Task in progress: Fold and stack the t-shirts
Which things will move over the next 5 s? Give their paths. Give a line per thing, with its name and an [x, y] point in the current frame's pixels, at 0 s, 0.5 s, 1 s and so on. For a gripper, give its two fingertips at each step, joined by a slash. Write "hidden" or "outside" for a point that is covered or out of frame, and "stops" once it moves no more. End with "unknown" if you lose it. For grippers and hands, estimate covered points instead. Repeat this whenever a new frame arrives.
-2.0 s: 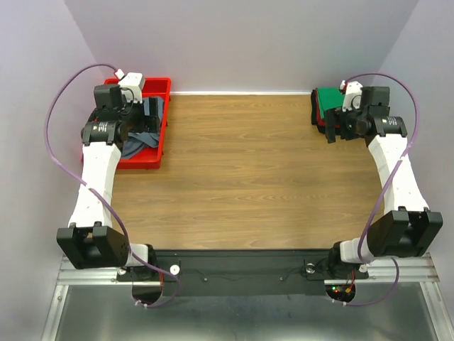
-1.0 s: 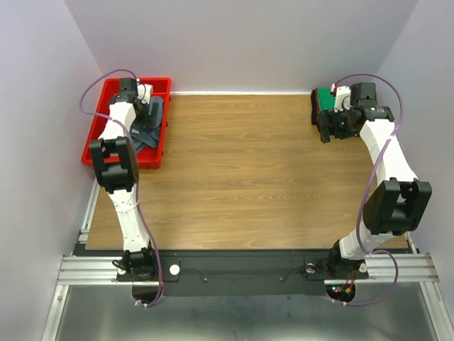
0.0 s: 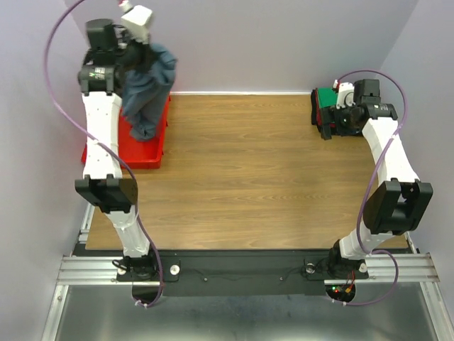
blue-grey t-shirt: [148, 91] [262, 112] [270, 157] [277, 195] [277, 195] [265, 190] [265, 190] [265, 190] [259, 190] [257, 190] [254, 190]
robot's left gripper: [156, 55]/[156, 55] [226, 69]/[226, 69] [175, 157]/[184, 172] [200, 165]/[206, 178] [206, 174]/[206, 174] [192, 158]/[192, 158] [194, 156]/[194, 156] [192, 157]/[192, 157] [185, 164]/[185, 164] [183, 166]/[183, 166] [182, 167]/[182, 167]
robot's right gripper: [323, 136]/[346, 131] [342, 130]/[366, 127] [334, 169]/[354, 161] [331, 203]/[343, 199] [334, 188]/[334, 188] [332, 169]/[338, 167] [317, 214]/[322, 210] [316, 227]/[317, 225] [319, 219]/[325, 208] [317, 239]/[321, 226] [320, 218]/[320, 218]

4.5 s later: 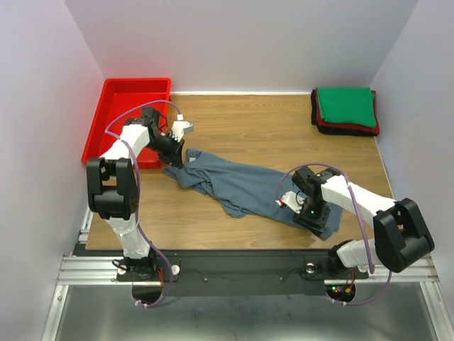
blue-grey t-shirt: [257, 190] [254, 190] [252, 190] [249, 190] [244, 187] [243, 185] [244, 181] stops
robot's left gripper: [183, 166]/[183, 166] [181, 167]/[181, 167] [177, 164]/[177, 164] [176, 162]/[176, 162] [177, 162]/[177, 162] [173, 154]/[173, 154] [181, 139]/[181, 139] [175, 132]/[183, 136] [179, 141]/[185, 145] stops
robot's right gripper: [317, 236]/[320, 227] [320, 215]/[320, 215] [312, 230]/[316, 218] [313, 234]/[315, 224] [316, 217]/[316, 217] [320, 201]/[320, 201] [319, 179]/[319, 179] [317, 165]/[325, 157] [325, 185]/[327, 184] [323, 187]/[326, 183] [321, 188]/[324, 182]

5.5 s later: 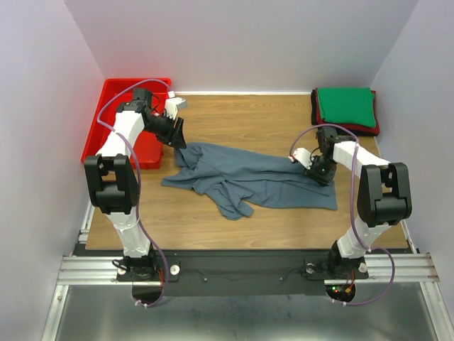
robot's left gripper: [181, 143]/[187, 147] [181, 143]/[186, 147] [179, 148]/[185, 152] [179, 150]/[184, 154] [179, 150]/[184, 154] [179, 153]/[184, 156] [178, 154]/[183, 158] [173, 180]/[177, 187] [165, 178]/[171, 185] [161, 180]/[167, 187] [169, 178]/[169, 178]
robot's right gripper: [322, 186]/[324, 180] [323, 186]/[323, 184] [324, 175]/[324, 175] [322, 181]/[323, 179] [321, 180]/[322, 179] [321, 184]/[322, 182] [322, 176]/[322, 176] [323, 172]/[323, 172] [324, 173]/[324, 173] [324, 173]/[324, 173] [329, 172]/[329, 172]

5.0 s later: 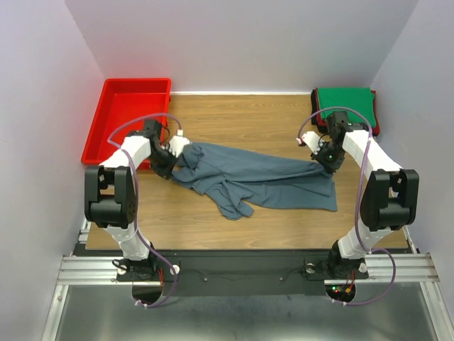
blue-grey t-shirt: [248, 178] [255, 163] [253, 142] [232, 139] [231, 221] [264, 252] [246, 238] [255, 210] [254, 181] [254, 189] [254, 194]
robot's left gripper: [169, 177]/[169, 177] [167, 113]/[167, 113] [150, 74]/[150, 74] [104, 78]/[104, 78] [8, 187]/[8, 187] [125, 154]/[125, 154] [161, 154]/[161, 154] [177, 121]/[177, 121] [177, 103]/[177, 103] [174, 130]/[174, 130] [180, 168]/[180, 168]
robot's right gripper: [329, 172]/[329, 172] [344, 130]/[344, 130] [359, 87]/[359, 87] [406, 75]/[406, 75] outside [409, 134]/[409, 134] [337, 165]/[337, 165] [326, 137]/[326, 137] [327, 128]/[327, 128] [332, 132]/[332, 132] [334, 141]/[334, 141]

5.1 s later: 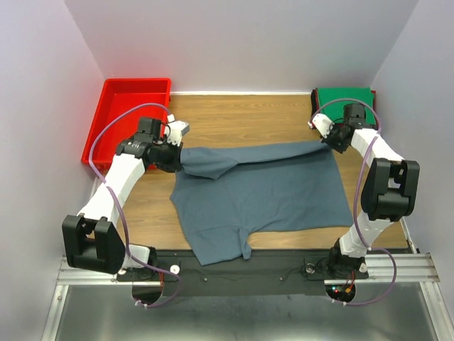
robot's left gripper: [181, 168]/[181, 168] [181, 178]/[188, 181] [203, 174]/[208, 182] [220, 188]/[223, 197] [218, 191]/[218, 191] [211, 170]/[211, 170] [197, 161]/[201, 166] [208, 156]/[211, 161] [213, 168]/[217, 175] [212, 171]/[215, 175] [215, 165]/[218, 170]
robot's right gripper: [334, 146]/[334, 146] [332, 165]/[338, 154] [309, 153]/[311, 149] [298, 162]/[300, 160] [299, 162]/[301, 161] [300, 162]/[301, 161] [300, 162]/[302, 161] [301, 164]/[302, 162] [303, 165]/[305, 164] stops

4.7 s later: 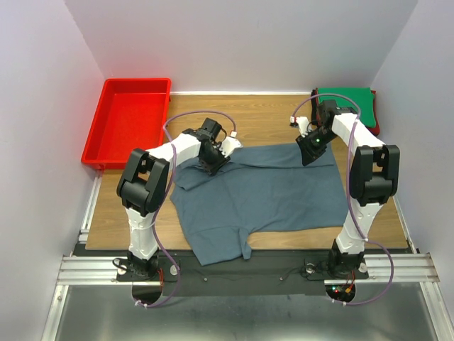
blue-grey t-shirt: [255, 196] [255, 196] [255, 196] [255, 196] [255, 196] [255, 196] [250, 188] [246, 173] [245, 167] stops
robot's left gripper: [212, 170]/[215, 175] [215, 165]/[218, 170] [212, 170]/[214, 173] [213, 175]/[213, 175] [230, 195]/[232, 200] [207, 168]/[210, 171] [194, 159]/[196, 160] [192, 131]/[195, 133] [187, 134]/[193, 140] [180, 188]/[184, 195] [178, 185]/[182, 193]
robot's right gripper: [304, 165]/[305, 164] [304, 168]/[305, 167] [304, 168]/[305, 167] [304, 168]/[306, 167] [306, 168]/[307, 166] [313, 162]/[314, 161] [314, 165]/[316, 164] [310, 146]/[312, 146] [315, 156]/[321, 152] [325, 209]/[328, 204] [324, 208]/[326, 203]

